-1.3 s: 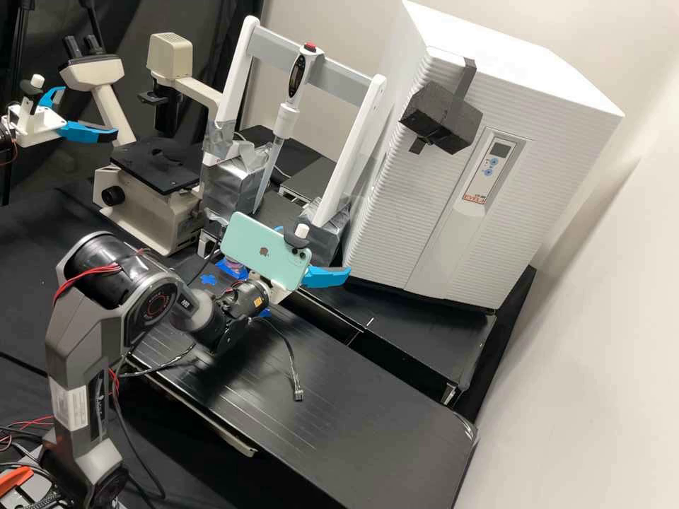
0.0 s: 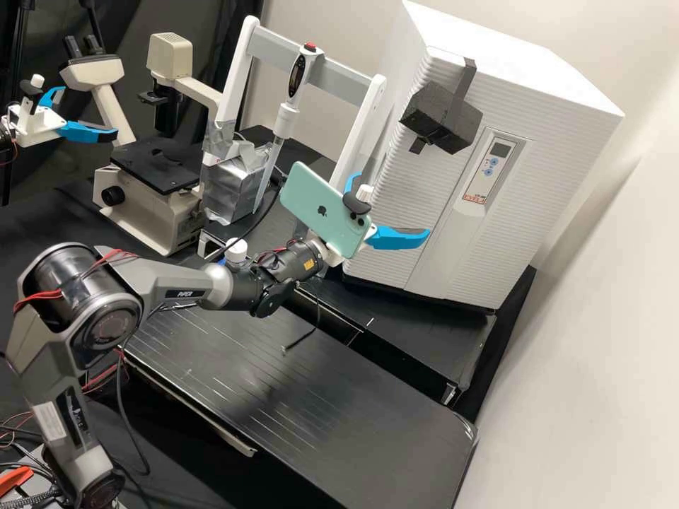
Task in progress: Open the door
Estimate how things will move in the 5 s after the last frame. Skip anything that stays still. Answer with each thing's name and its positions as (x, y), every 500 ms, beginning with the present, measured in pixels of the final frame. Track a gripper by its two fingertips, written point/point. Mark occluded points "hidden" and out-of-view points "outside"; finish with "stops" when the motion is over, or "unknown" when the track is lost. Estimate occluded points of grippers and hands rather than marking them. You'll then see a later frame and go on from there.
white ribbed incubator door: (473, 187) (473, 187) (473, 187) (473, 187) (473, 187) (473, 187) (473, 187) (473, 187) (477, 194) (492, 210) (504, 223)
right gripper with blue fingers: (429, 233)/(362, 176) (441, 218)/(373, 163) (442, 214)/(379, 162) (436, 206)/(385, 165) (429, 196)/(391, 169) (418, 189)/(394, 172) (411, 187)/(390, 172) (408, 188)/(389, 174) (410, 199)/(393, 187) (420, 249)/(410, 238) (429, 289)/(423, 279)

